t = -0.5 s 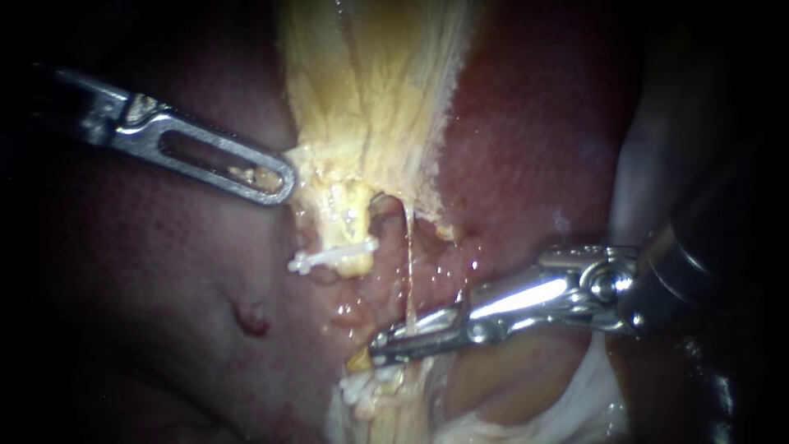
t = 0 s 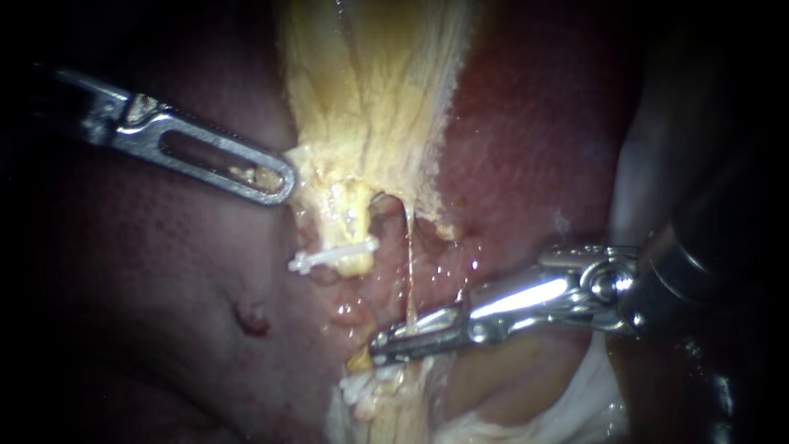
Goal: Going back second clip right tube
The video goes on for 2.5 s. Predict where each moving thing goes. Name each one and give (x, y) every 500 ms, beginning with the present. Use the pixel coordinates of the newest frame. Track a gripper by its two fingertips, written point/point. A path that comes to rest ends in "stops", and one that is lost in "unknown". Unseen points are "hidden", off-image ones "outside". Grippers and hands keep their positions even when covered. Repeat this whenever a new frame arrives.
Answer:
white surgical clip: (411, 342) (412, 325) (414, 308) stops
left gripper: (295, 185)/(291, 189) (295, 185)/(291, 189) (295, 185)/(291, 189) (293, 185)/(290, 189) (311, 192)/(307, 196) (328, 200)/(324, 203)
right gripper: (374, 340)/(371, 356) (382, 300)/(377, 337) (391, 260)/(382, 318) (435, 245)/(434, 316) (462, 231)/(464, 305) (488, 217)/(494, 293)

